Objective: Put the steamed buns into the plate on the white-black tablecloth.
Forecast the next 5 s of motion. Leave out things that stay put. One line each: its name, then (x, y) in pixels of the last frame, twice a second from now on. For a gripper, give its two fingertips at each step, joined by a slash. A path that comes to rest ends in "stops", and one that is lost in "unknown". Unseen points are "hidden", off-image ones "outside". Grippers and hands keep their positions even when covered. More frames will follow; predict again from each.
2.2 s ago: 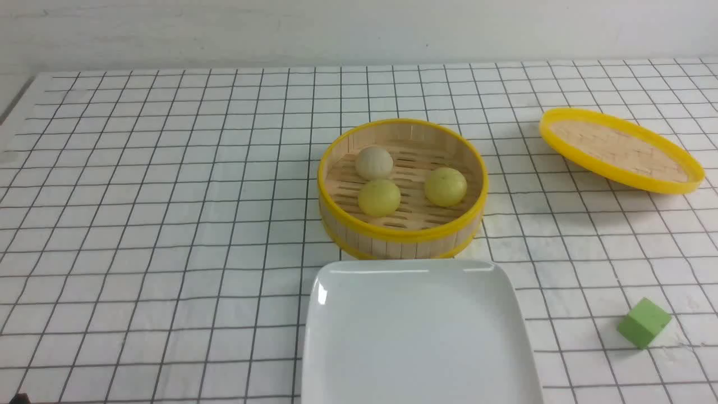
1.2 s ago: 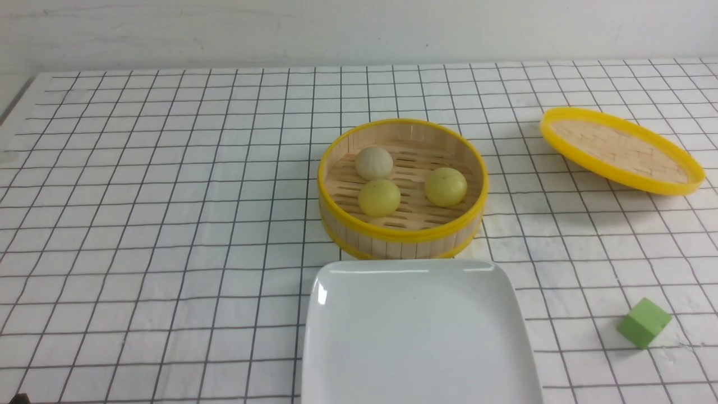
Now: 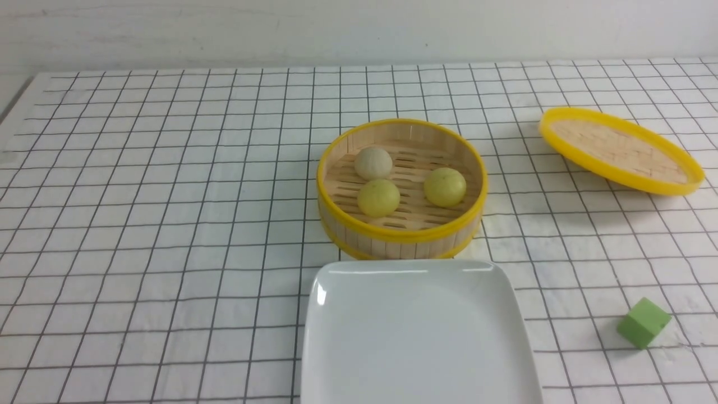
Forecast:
yellow steamed bun: (445, 186) (445, 186) (445, 186) (446, 189) (461, 202) (475, 250) (460, 331) stops
yellow steamed bun: (379, 198) (379, 198) (379, 198) (379, 198) (379, 198) (379, 198) (379, 198) (379, 198) (380, 200) (388, 150) (382, 220)
robot's left gripper: outside (51, 369)/(51, 369) (121, 315)/(123, 315) (111, 319)/(133, 314) (108, 320)/(137, 314) (104, 324)/(132, 318) (149, 282)/(173, 271) (288, 233)/(314, 233) (357, 177)/(400, 184) (379, 192)/(384, 194) (390, 140)/(393, 140)
robot's right gripper: outside outside (510, 240)/(535, 235) (439, 181)/(468, 164) (444, 180)/(447, 179) (456, 310)/(460, 308) (486, 265)/(510, 250) outside (714, 352)/(715, 352) (701, 335)/(703, 334) (702, 336)/(705, 334)

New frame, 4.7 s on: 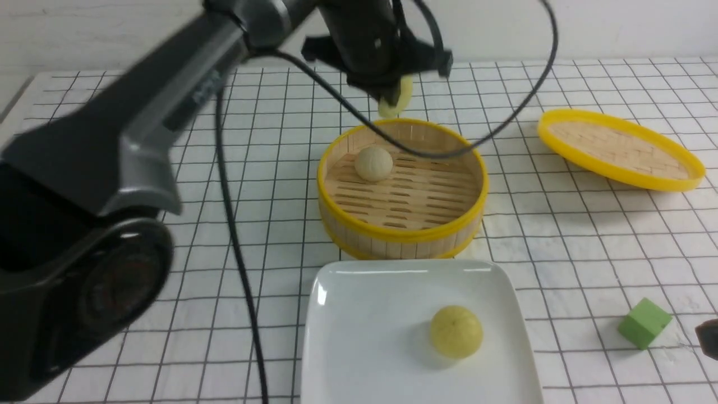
yellow steamed bun: (394, 95) (374, 303) (374, 322) (368, 324) stops
white steamed bun: (374, 164) hidden hidden (374, 164) (374, 164) (374, 164) (356, 66) (429, 317) (441, 391) (430, 397) (424, 401)
robot's left gripper: (391, 98)/(393, 99) (368, 293)/(375, 295) (348, 285)/(402, 291) (341, 100)/(363, 99) (366, 139)/(384, 138) (359, 161)/(381, 161) (355, 38)/(358, 38) (440, 342)/(445, 343) (411, 385)/(451, 397) (424, 304)/(474, 316) (442, 311)/(443, 312)
robot's right gripper: (701, 337)/(703, 336) (702, 336)/(705, 334) (697, 327)/(702, 324) (699, 321)/(704, 319) (698, 321)/(704, 319) (688, 330)/(694, 327) outside outside outside outside outside

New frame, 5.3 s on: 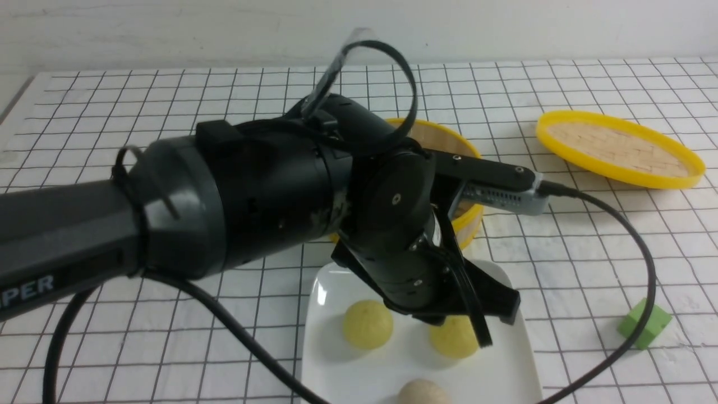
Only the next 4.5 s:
robot's left gripper: (441, 311)/(442, 312) (426, 296)/(426, 296) (429, 267)/(430, 267) (354, 145)/(355, 145) (187, 262)/(188, 263) (253, 334)/(254, 334) (188, 317)/(191, 317) (18, 396)/(24, 395) outside outside

